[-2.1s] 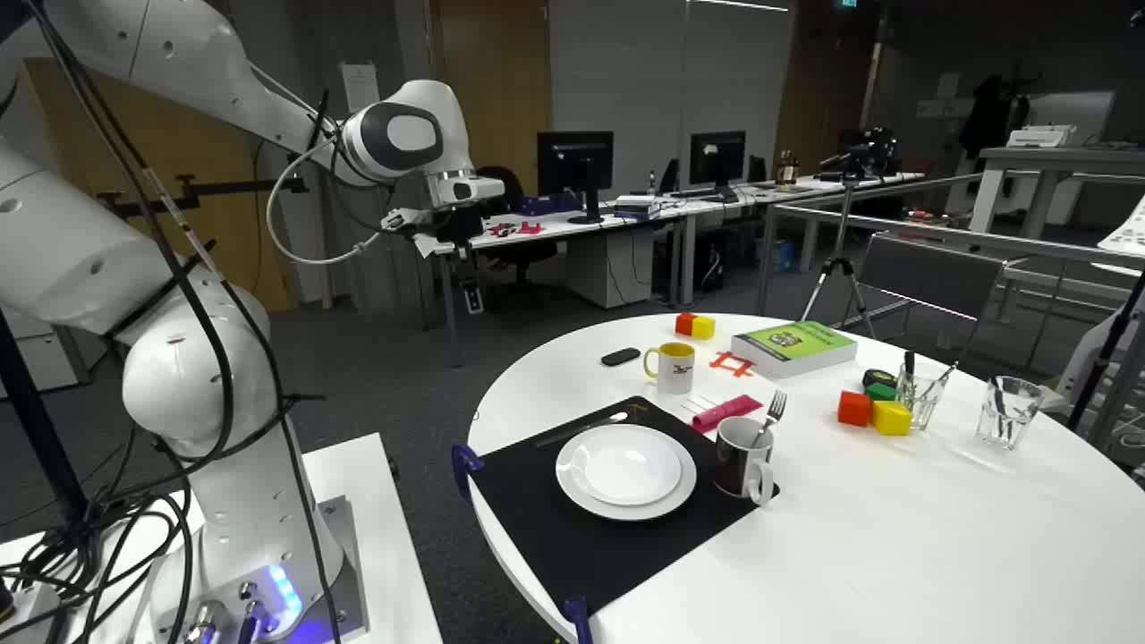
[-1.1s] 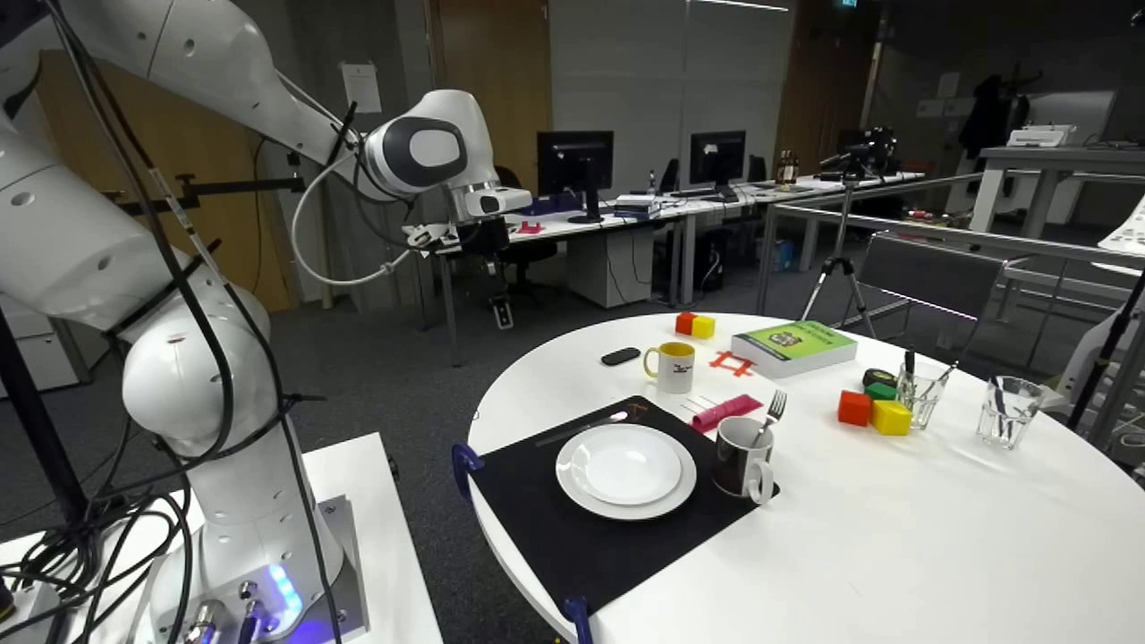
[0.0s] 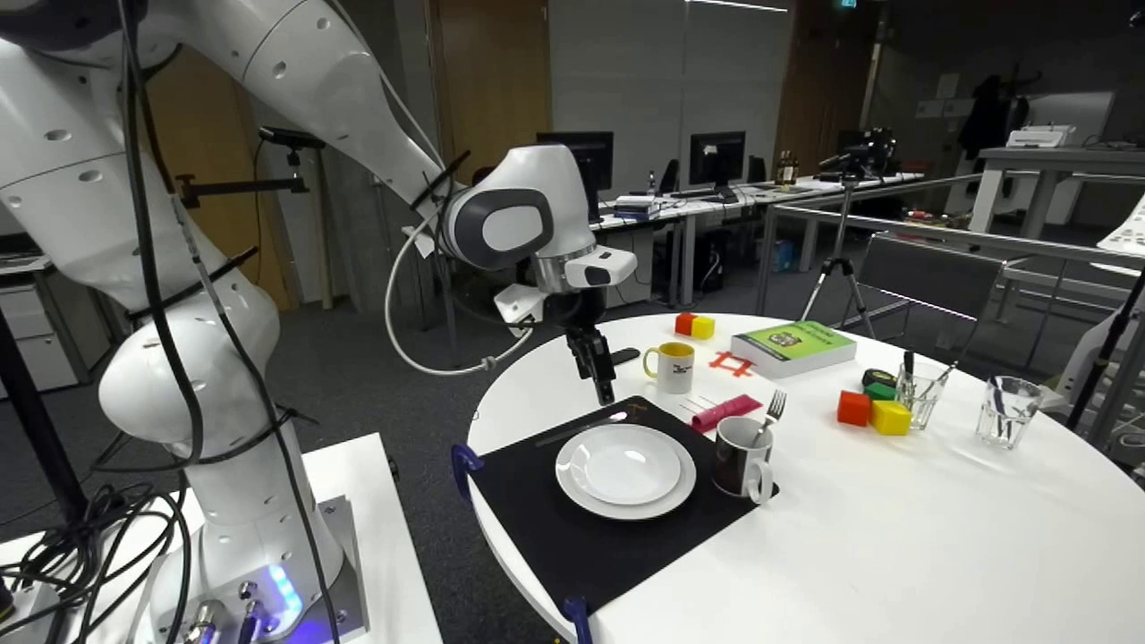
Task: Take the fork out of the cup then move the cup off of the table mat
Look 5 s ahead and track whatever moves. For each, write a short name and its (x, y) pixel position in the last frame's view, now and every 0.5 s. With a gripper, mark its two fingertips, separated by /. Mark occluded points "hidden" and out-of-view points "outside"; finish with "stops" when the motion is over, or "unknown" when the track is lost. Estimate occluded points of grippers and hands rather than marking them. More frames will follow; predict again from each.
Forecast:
gripper: (610, 402)/(590, 378) (617, 405)/(597, 380) (646, 402)/(624, 376) (688, 414)/(657, 388) (729, 412)/(687, 390) (752, 431)/(708, 407) (762, 435)/(719, 412) (760, 435)/(717, 412) (758, 427)/(716, 405) (756, 441)/(726, 423) (758, 444)/(728, 426)

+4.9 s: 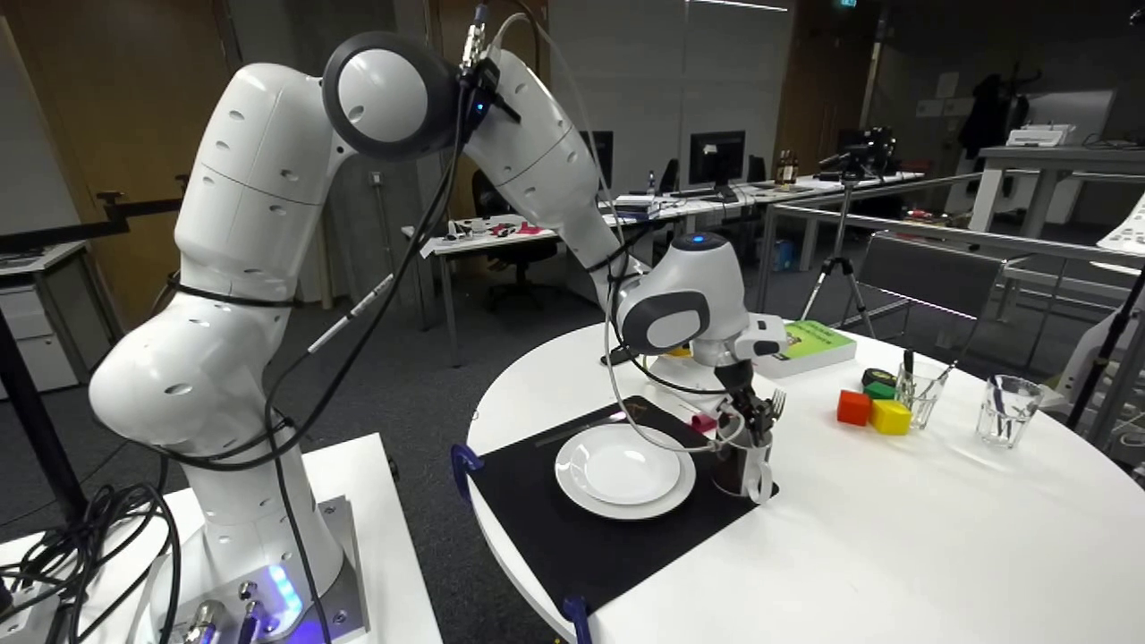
gripper: (758, 444)/(727, 426) (763, 435)/(735, 420) (766, 431)/(737, 416) (763, 435)/(741, 423) (767, 438)/(744, 426) (765, 439)/(745, 428) (757, 434)/(755, 433) (764, 438)/(750, 430) (761, 444)/(749, 437) (759, 439)/(756, 438) (763, 428)/(760, 427)

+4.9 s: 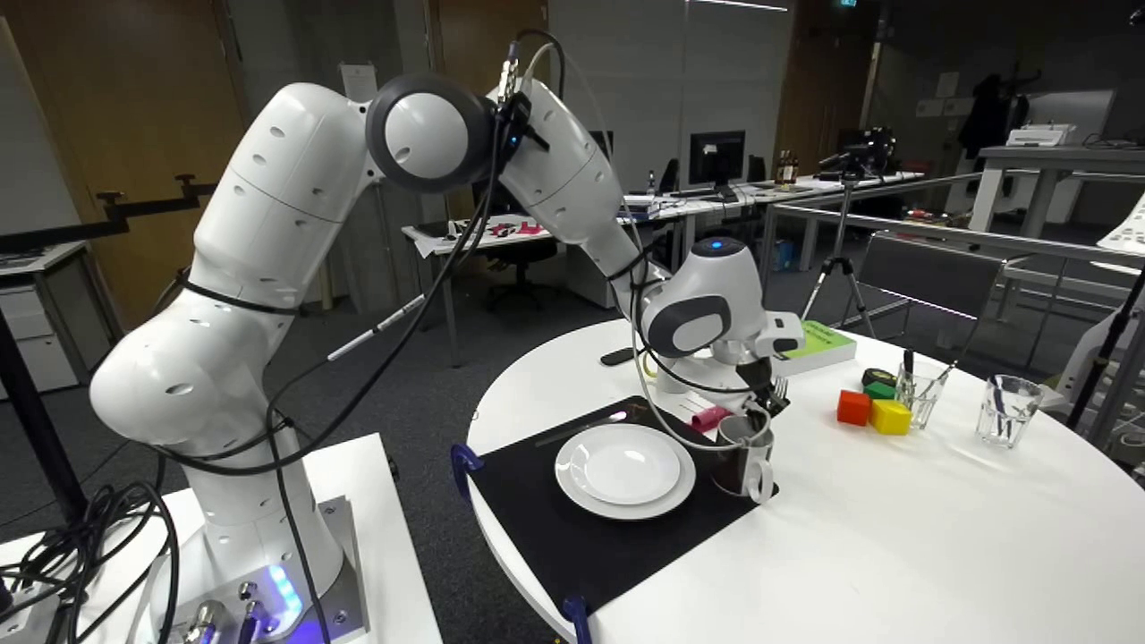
metal fork: (757, 428) (753, 406) (750, 384) (739, 362) (725, 357) (707, 372) (685, 394) (676, 405) (676, 410) (675, 414) (671, 424)
gripper: (763, 430)/(760, 429) (764, 411)/(762, 410) (758, 382)/(755, 381) (746, 351)/(743, 350) (734, 346)/(731, 345) (711, 373)/(708, 371) (684, 400)/(682, 399) (679, 417)/(676, 415) (678, 417)/(676, 415) (678, 418)/(676, 416) (672, 431)/(670, 429)

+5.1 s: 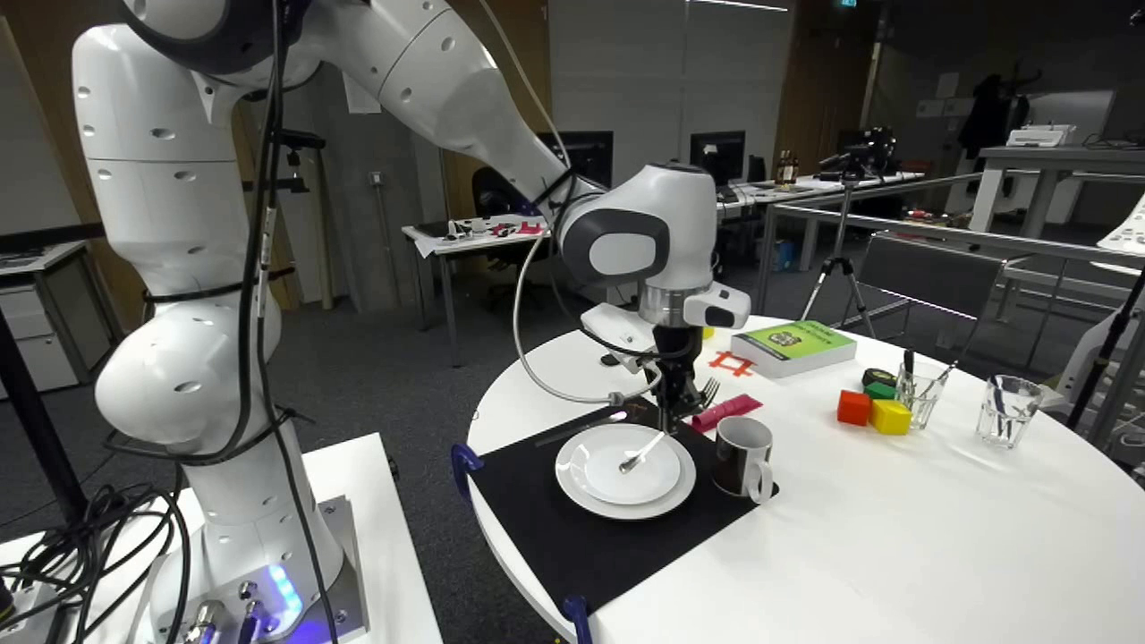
metal fork: (671, 426) (671, 437) (675, 444) (683, 453) (691, 462) (695, 467) (695, 470) (690, 480) (683, 496) (680, 507) (680, 514)
gripper: (672, 433)/(670, 431) (670, 445)/(668, 443) (678, 452)/(675, 450) (690, 465)/(687, 463) (695, 473)/(693, 471) (693, 477)/(691, 474) (692, 480)/(690, 477) (687, 483)/(685, 480) (676, 504)/(674, 501) (677, 515)/(674, 513) (675, 520)/(672, 518)

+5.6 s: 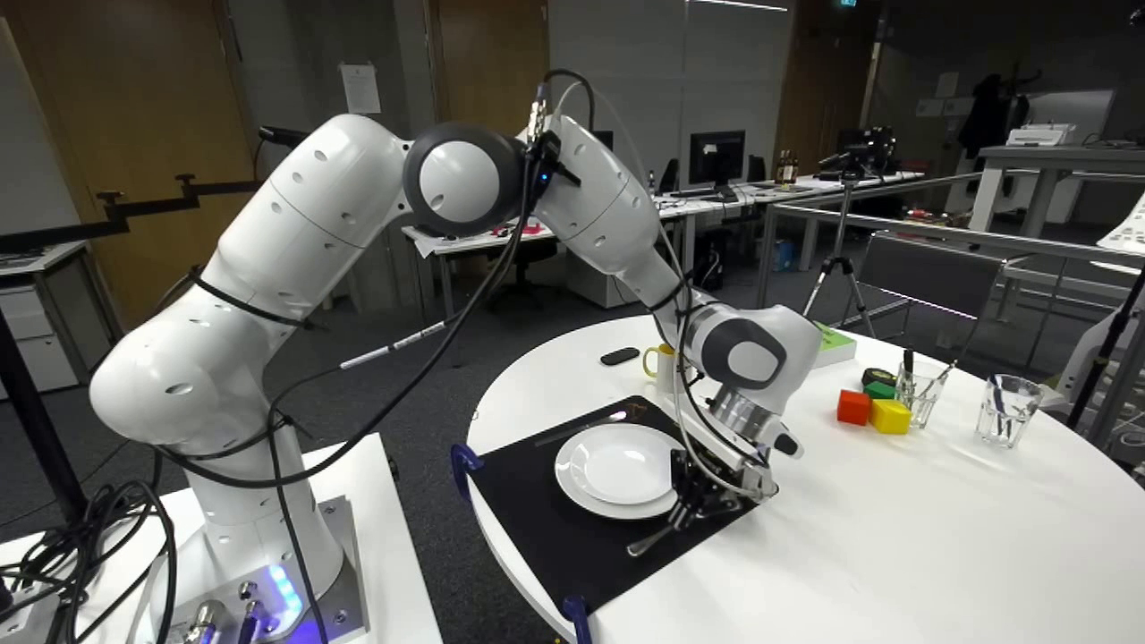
gripper: (677, 529)/(675, 526) (678, 536)/(676, 533) (679, 537)/(677, 534) (693, 547)/(670, 522) (725, 542)/(681, 501) (746, 494)/(698, 460) (727, 446)/(686, 415) (699, 423)/(663, 397) (689, 416)/(653, 391) (688, 424)/(653, 399) (702, 442)/(667, 415)

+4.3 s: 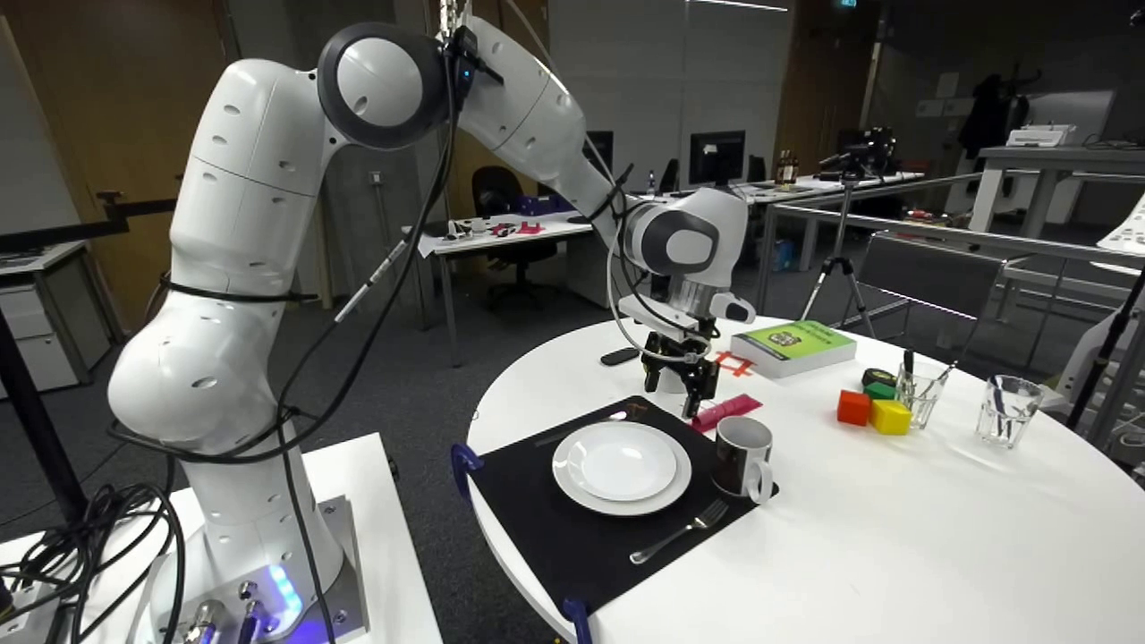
black and white mug: (742, 460) (742, 460) (742, 460) (742, 460) (743, 460) (750, 458) (754, 456) (765, 457) (777, 459) (793, 466) (812, 479)
gripper: (688, 418)/(652, 394) (697, 437)/(662, 410) (706, 451)/(674, 421) (714, 459)/(684, 428) (727, 466)/(697, 435) (742, 470)/(710, 438) (758, 469)/(725, 439) (773, 467)/(740, 438) (783, 469)/(751, 440) (798, 477)/(765, 447) (814, 490)/(781, 459)

